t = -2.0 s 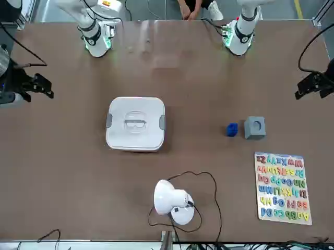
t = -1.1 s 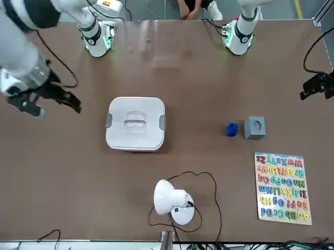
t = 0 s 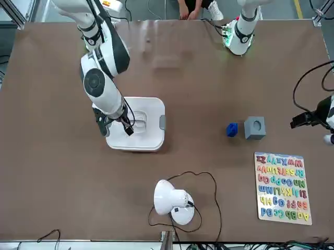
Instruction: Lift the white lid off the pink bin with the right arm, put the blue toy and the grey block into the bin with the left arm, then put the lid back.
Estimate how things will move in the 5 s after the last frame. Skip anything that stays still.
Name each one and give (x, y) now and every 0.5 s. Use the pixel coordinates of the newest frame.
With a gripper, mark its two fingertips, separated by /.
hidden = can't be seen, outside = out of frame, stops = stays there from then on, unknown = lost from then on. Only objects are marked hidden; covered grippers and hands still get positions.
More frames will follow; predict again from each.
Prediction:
white lid: (136, 123) (136, 123) (136, 123) (136, 123) (136, 123) (135, 124) (134, 125) (133, 125) (132, 123) (130, 121) (121, 120)
blue toy: (232, 130) (232, 130) (232, 130) (232, 130) (232, 130) (232, 130) (232, 130) (233, 131) (233, 133) (235, 135) (236, 137)
left gripper: (129, 135)/(133, 131) (133, 135)/(137, 131) (133, 135)/(137, 131) (132, 137)/(136, 133) (130, 135)/(135, 131) (130, 134)/(134, 131) (130, 134)/(134, 131) (130, 134)/(133, 131) (128, 134)/(131, 130) (125, 132)/(128, 129) (115, 132)/(118, 128)
right gripper: (291, 123)/(292, 128) (281, 127)/(282, 131) (258, 128)/(259, 133) (238, 128)/(240, 134) (229, 127)/(233, 133) (226, 126)/(235, 133) (229, 127)/(236, 132) (229, 128)/(237, 133) (230, 129)/(237, 134) (231, 131)/(238, 136) (231, 133)/(240, 137)

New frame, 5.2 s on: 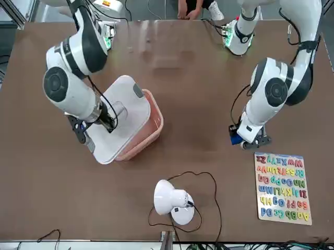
white lid: (118, 119) (104, 123) (90, 127) (84, 128) (82, 129) (82, 129) (81, 128) (79, 127) stops
blue toy: (236, 137) (201, 132) (165, 126) (149, 124) (147, 122) (144, 116) stops
left gripper: (111, 132)/(114, 128) (96, 135)/(101, 129) (82, 138)/(87, 131) (76, 140)/(81, 132) (74, 140)/(80, 132) (73, 140)/(79, 132) (72, 140)/(78, 132) (71, 139)/(76, 131) stops
right gripper: (232, 133)/(240, 138) (196, 127)/(205, 132) (160, 122)/(169, 126) (142, 119)/(153, 124) (145, 121)/(159, 125) (186, 131)/(199, 134) (225, 129)/(238, 132) (235, 129)/(249, 131) (245, 130)/(258, 130) stops

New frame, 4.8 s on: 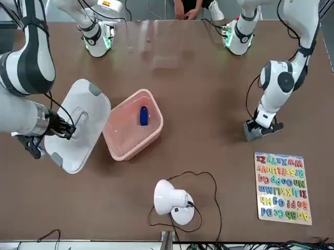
white lid: (77, 126) (77, 126) (77, 126) (77, 126) (77, 126) (84, 126) (95, 125) (106, 124) (119, 124) (124, 125) (128, 125)
grey block: (254, 130) (248, 131) (211, 122) (165, 118) (146, 116) (138, 120) (131, 130) (124, 140) hidden hidden hidden
left gripper: (70, 137)/(75, 130) (70, 137)/(75, 130) (70, 137)/(75, 130) (70, 137)/(75, 130) (70, 137)/(75, 130) (77, 137)/(82, 130) (88, 137)/(93, 129) (100, 136)/(104, 129) (113, 139)/(117, 133) (117, 141)/(122, 135) (122, 140)/(126, 135)
right gripper: (249, 130)/(258, 130) (242, 130)/(252, 131) (205, 120)/(215, 121) (161, 115)/(170, 116) (141, 113)/(150, 113) (156, 118)/(164, 118) (187, 130)/(193, 131) (218, 141)/(221, 144) (256, 123)/(259, 128) (282, 103)/(283, 108) (292, 87)/(294, 92)

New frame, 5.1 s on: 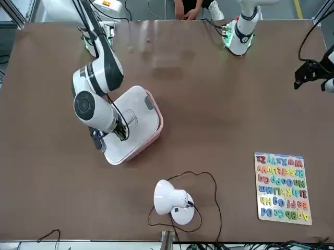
left gripper: (123, 140)/(127, 135) (126, 138)/(130, 134) (129, 137)/(132, 132) (130, 136)/(134, 131) (129, 136)/(134, 132) (130, 137)/(134, 134) (128, 140)/(132, 136) (122, 143)/(126, 138) (117, 146)/(119, 140) (97, 145)/(99, 139) (63, 139)/(64, 131)
right gripper: (294, 84)/(296, 89) (292, 86)/(293, 91) (290, 87)/(291, 93) (288, 89)/(290, 94) (289, 89)/(291, 94) (290, 90)/(291, 95) (290, 91)/(291, 96) stops

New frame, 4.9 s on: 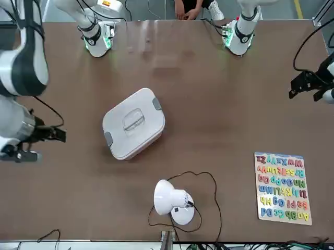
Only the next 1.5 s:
left gripper: (65, 142)/(66, 134) (54, 128)/(56, 121) (44, 114)/(46, 108) (38, 106)/(40, 101)

